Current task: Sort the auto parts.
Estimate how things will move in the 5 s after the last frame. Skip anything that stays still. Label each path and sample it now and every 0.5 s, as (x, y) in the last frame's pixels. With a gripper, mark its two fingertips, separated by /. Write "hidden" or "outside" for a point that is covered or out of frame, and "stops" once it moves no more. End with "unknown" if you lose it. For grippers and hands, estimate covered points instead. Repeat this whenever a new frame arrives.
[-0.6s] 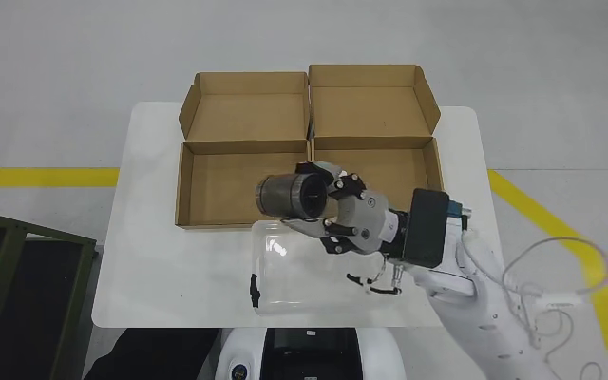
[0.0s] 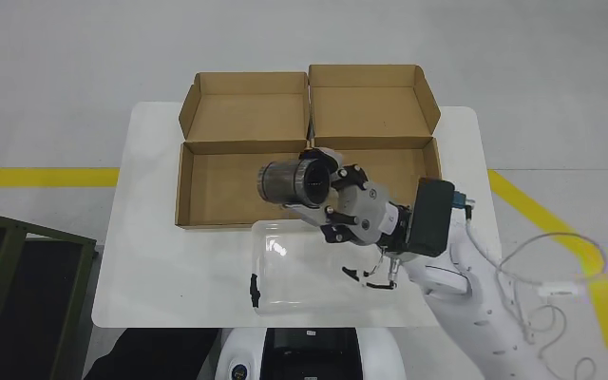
dark metal cylindrical sleeve: (294, 182) (278, 192) (268, 197) (264, 196) (262, 196) (265, 199) stops
robot's right gripper: (288, 200)/(304, 155) (256, 213)/(269, 181) (256, 206)/(268, 181) (252, 202)/(262, 179) (251, 204)/(260, 182) (252, 206)/(260, 184) (254, 206)/(262, 184) (253, 209)/(264, 178) (245, 205)/(264, 156) (292, 212)/(331, 146) (363, 221)/(420, 173)

